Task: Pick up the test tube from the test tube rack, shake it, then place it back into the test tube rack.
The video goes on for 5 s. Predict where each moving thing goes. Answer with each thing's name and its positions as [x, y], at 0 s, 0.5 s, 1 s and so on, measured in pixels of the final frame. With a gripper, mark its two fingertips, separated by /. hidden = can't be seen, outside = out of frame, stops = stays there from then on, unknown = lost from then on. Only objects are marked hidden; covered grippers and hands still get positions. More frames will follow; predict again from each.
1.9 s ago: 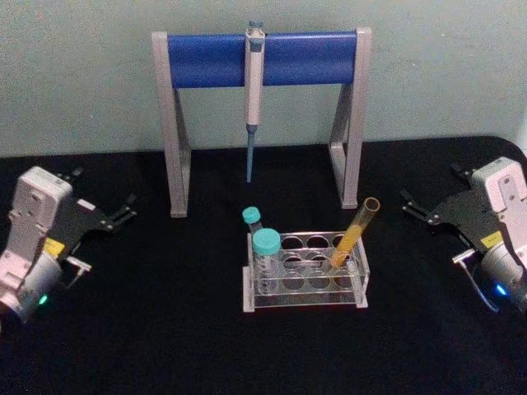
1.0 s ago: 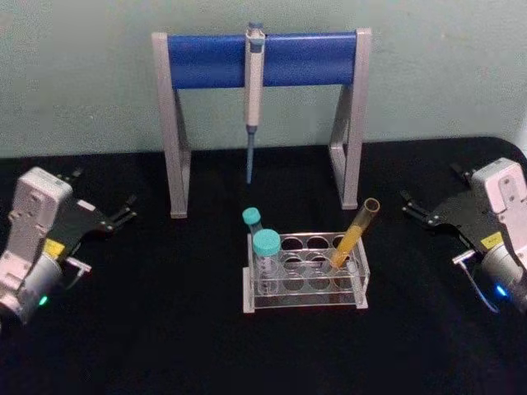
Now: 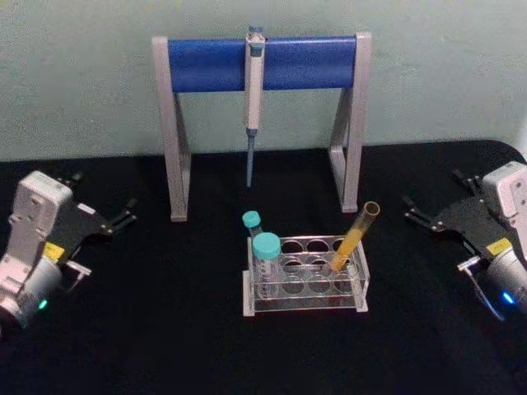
robot's right gripper: [412, 204]/[458, 178] [406, 220]/[451, 193] [397, 242]/[441, 213] [381, 261]/[424, 230] [359, 264]/[400, 231] [344, 256]/[385, 223] [336, 240]/[376, 210] [332, 234]/[373, 204] [333, 234]/[372, 205] [341, 226]/[363, 210] [349, 222]/[358, 215]

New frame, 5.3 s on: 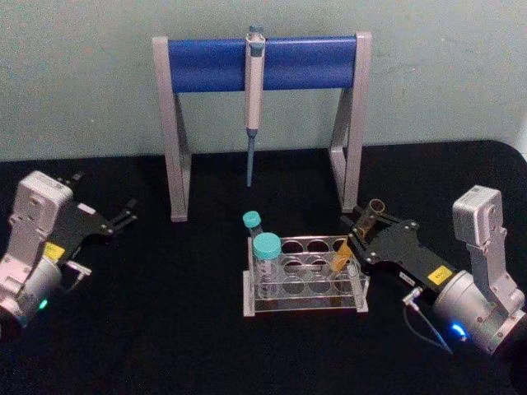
glass test tube with orange liquid: [357, 235] [357, 230] [360, 216] [362, 209] [364, 202] [360, 203] [340, 201] [331, 175] [378, 166] [356, 168] [335, 170]
robot's right gripper: [349, 222]/[358, 215] [348, 216]/[357, 209] [351, 203]/[361, 196] [354, 191]/[364, 183] [355, 192]/[365, 183] [355, 191]/[365, 183] [326, 195]/[336, 187] [320, 156]/[330, 149] [369, 155]/[379, 147] [345, 188]/[355, 179] [317, 162]/[327, 154]

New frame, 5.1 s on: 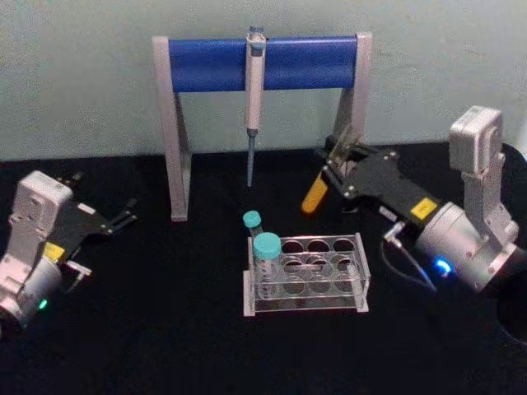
glass test tube with orange liquid: [330, 170] [329, 172] [328, 174] [338, 175] [369, 192] [340, 195] [339, 187] [344, 187] [341, 200] [337, 208] [333, 216]
robot's right gripper: [323, 152]/[333, 144] [352, 165]/[362, 158] [311, 193]/[320, 184] [331, 160]/[341, 153] [367, 181]/[377, 173] [327, 189]/[337, 180] [328, 164]/[338, 157] [336, 175]/[345, 167] [330, 189]/[339, 181] [326, 194]/[335, 186] [323, 201]/[332, 193]

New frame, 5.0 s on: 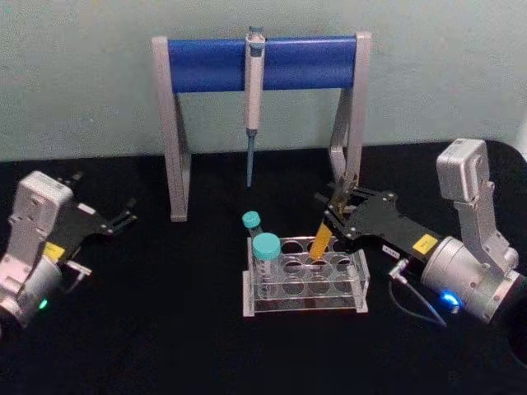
glass test tube with orange liquid: [333, 216] [332, 220] [329, 223] [327, 224] [326, 225] [325, 227] [324, 227] [324, 228] [328, 231] [331, 234] [332, 234]
robot's right gripper: [323, 201]/[332, 193] [322, 206]/[331, 198] [318, 211]/[327, 202] [316, 213]/[325, 205] [315, 216]/[324, 208] [314, 218]/[323, 210] [314, 217]/[323, 210] [314, 220]/[322, 212] [314, 220]/[323, 212] [304, 226]/[329, 204] [302, 231]/[340, 199]

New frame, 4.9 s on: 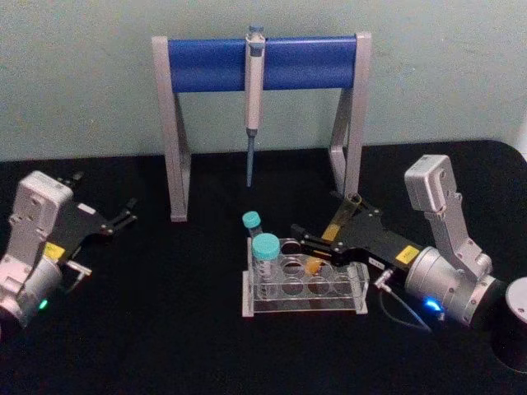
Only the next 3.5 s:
robot's right gripper: [299, 232]/[336, 200] [317, 233]/[356, 202] [331, 221]/[371, 191] [349, 187]/[393, 159] [387, 153]/[438, 137] [396, 169]/[447, 157] [390, 189]/[439, 177] [393, 193]/[442, 182]

